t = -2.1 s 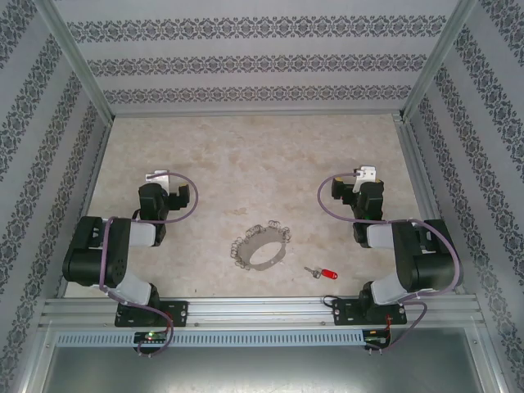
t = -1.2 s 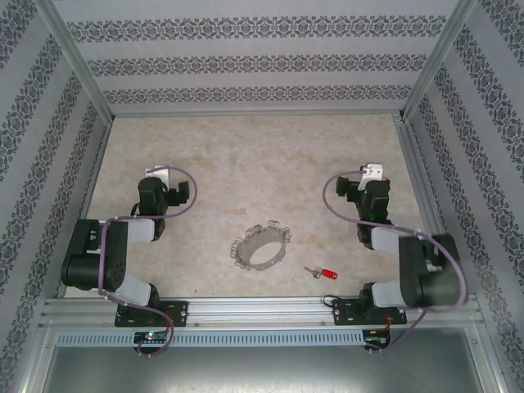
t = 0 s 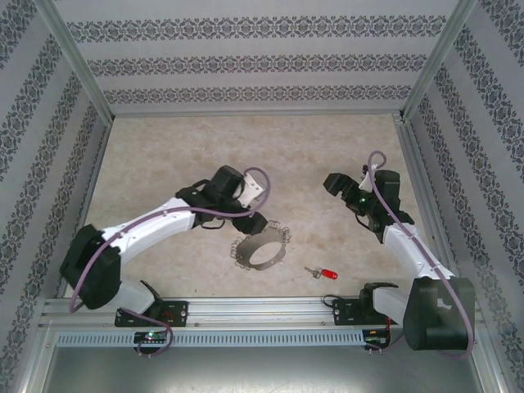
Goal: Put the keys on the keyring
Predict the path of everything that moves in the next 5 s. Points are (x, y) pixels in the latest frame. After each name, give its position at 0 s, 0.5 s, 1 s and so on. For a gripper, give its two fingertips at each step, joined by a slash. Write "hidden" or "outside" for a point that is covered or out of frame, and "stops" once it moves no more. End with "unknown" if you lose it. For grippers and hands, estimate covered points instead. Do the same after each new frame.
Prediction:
robot's left gripper: (250, 209)/(264, 223) (270, 235)/(276, 244) (277, 237)/(281, 243) (281, 238)/(284, 243) (283, 242)/(285, 246) (285, 245)/(286, 247) (286, 246)/(286, 247) (286, 246)/(286, 247) (286, 243)/(286, 243) (283, 232)/(290, 242) (278, 199)/(283, 202)
robot's right gripper: (325, 180)/(341, 194) (314, 195)/(330, 209) (313, 198)/(329, 212) (313, 200)/(329, 214) (313, 199)/(328, 214) (314, 199)/(329, 213) stops

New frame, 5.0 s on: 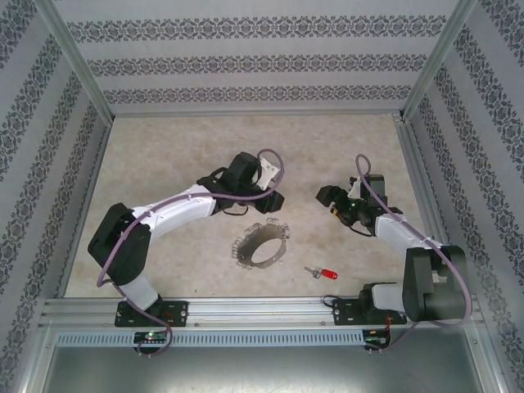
robot's left gripper: (278, 199)/(283, 203) (281, 185)/(288, 189) (273, 213)/(280, 221) (275, 242)/(279, 248) (282, 241)/(286, 246) (290, 232)/(294, 236) (275, 231)/(281, 236) (257, 197)/(267, 200) (243, 193)/(255, 195) (248, 197)/(260, 199) (248, 199)/(260, 201)
robot's right gripper: (317, 197)/(330, 210) (317, 197)/(331, 210) (319, 197)/(332, 210) (318, 200)/(332, 214) (309, 208)/(324, 220) (308, 209)/(323, 221) (299, 215)/(314, 226) (275, 226)/(292, 235) (260, 209)/(276, 218) (270, 213)/(284, 222) (266, 221)/(281, 228)

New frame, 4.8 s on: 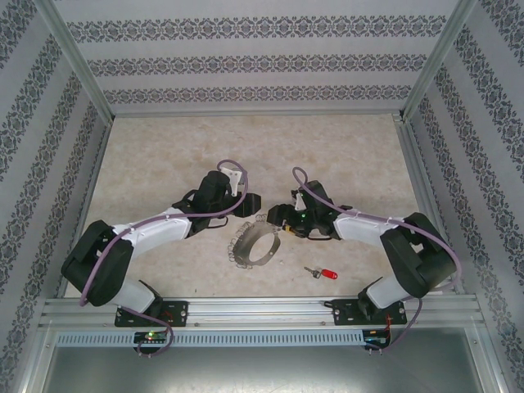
robot's left gripper: (248, 198)/(260, 200) (251, 203)/(263, 206) (268, 234)/(274, 238) (275, 230)/(280, 235) stops
robot's right gripper: (268, 220)/(283, 228) (272, 222)/(287, 230) (295, 208)/(308, 218) (301, 211)/(315, 221) stops

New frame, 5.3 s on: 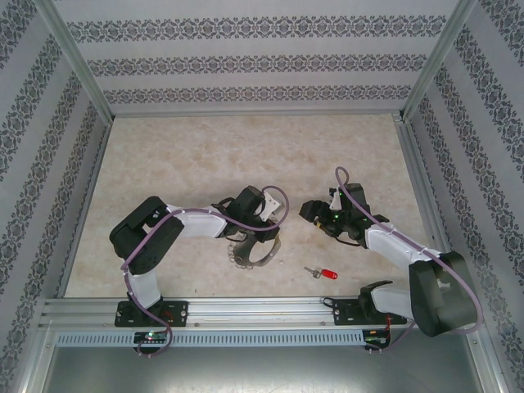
metal ring plate with small keyrings: (255, 243) (255, 245) (255, 247) (256, 247) (259, 247) (258, 248) (254, 250) stops
robot's left gripper: (275, 230)/(277, 232) (277, 230)/(277, 230) (274, 229)/(274, 230) (279, 240)/(279, 241) (281, 238)/(281, 238) (284, 227)/(284, 228) (277, 232)/(277, 232) (272, 237)/(273, 240) (271, 238)/(272, 241) (273, 240)/(274, 242) (267, 233)/(270, 236)

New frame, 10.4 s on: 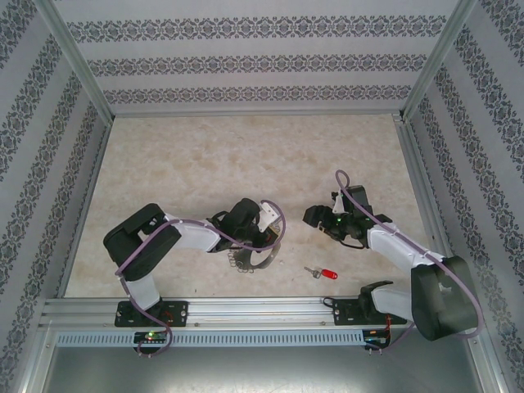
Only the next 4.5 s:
robot's left gripper: (277, 236)/(277, 236) (275, 234)/(275, 234) (286, 196)/(287, 197) (273, 167)/(273, 167) (250, 171)/(276, 172) (238, 186)/(264, 193) (250, 223)/(267, 239) (264, 224)/(275, 236) (266, 219)/(276, 230) (272, 228)/(279, 237)

